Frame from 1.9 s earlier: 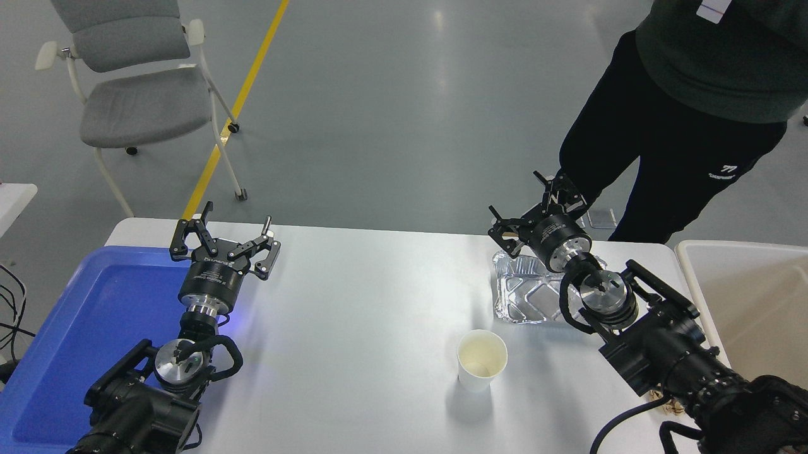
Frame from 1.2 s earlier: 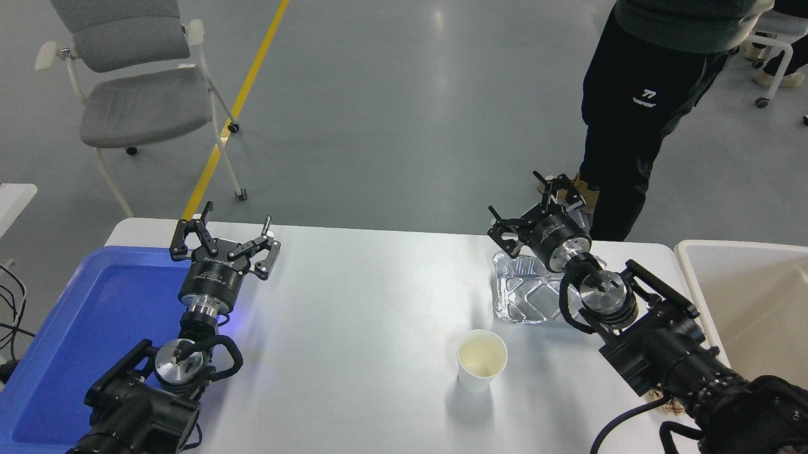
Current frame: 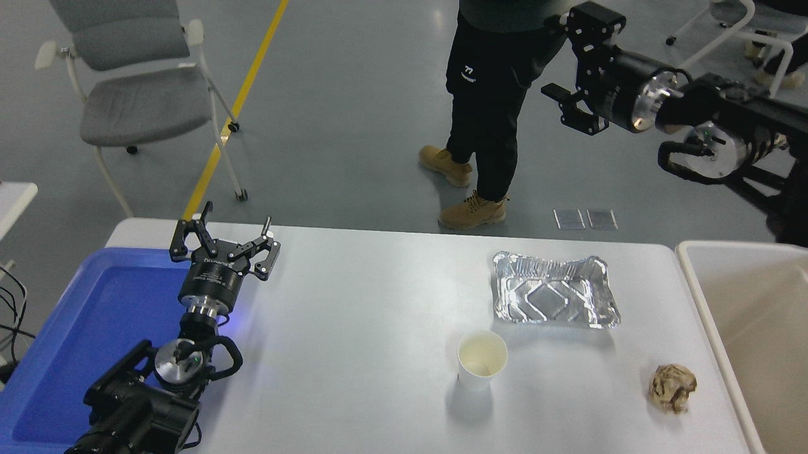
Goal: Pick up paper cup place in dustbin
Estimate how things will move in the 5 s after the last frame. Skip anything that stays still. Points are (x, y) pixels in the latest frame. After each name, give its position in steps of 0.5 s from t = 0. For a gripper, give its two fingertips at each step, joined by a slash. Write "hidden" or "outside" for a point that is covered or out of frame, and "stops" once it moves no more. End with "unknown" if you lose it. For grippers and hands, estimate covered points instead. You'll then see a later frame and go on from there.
robot's right gripper: (552, 20)/(550, 84) (489, 68)/(526, 113) (438, 135)/(496, 153) (444, 230)/(505, 226) (458, 277)/(518, 269) (467, 313)/(527, 314) (478, 318)/(536, 325) (482, 327)/(538, 333) (486, 339)/(540, 347) (488, 349)/(541, 358) (487, 354)/(535, 362)

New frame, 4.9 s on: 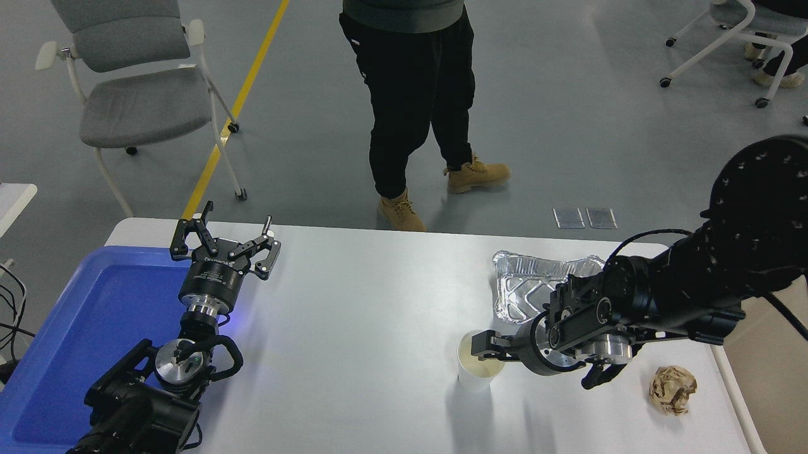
white paper cup: (482, 361) (481, 361) (483, 361) (486, 345) (534, 280) (626, 218) (727, 172) (805, 139) hidden (795, 310) hidden
robot's right gripper: (487, 353)/(536, 361) (508, 360)/(508, 360) (507, 358)/(507, 358) (507, 341)/(507, 341) (555, 262)/(555, 262) (653, 210)/(653, 210) (788, 123)/(788, 123) outside outside outside outside

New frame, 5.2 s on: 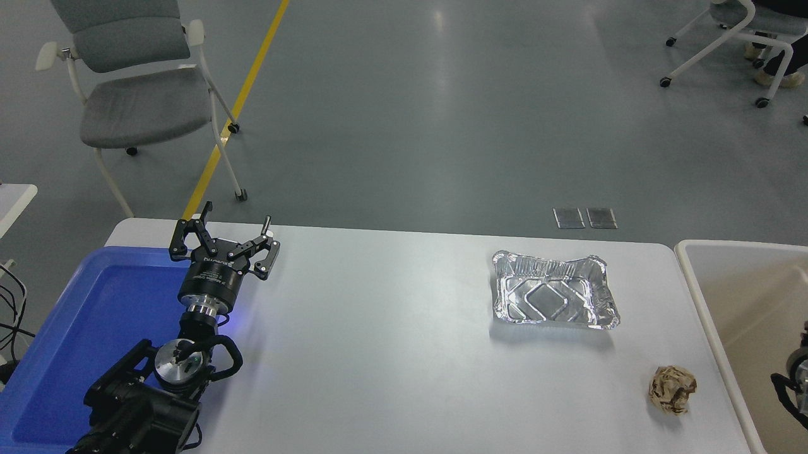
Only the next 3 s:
robot's right gripper: outside (806, 252)/(800, 301) (766, 159)/(772, 212) (709, 107)/(753, 144) (630, 132)/(690, 148) (571, 210)/(635, 207) (591, 289)/(660, 282)

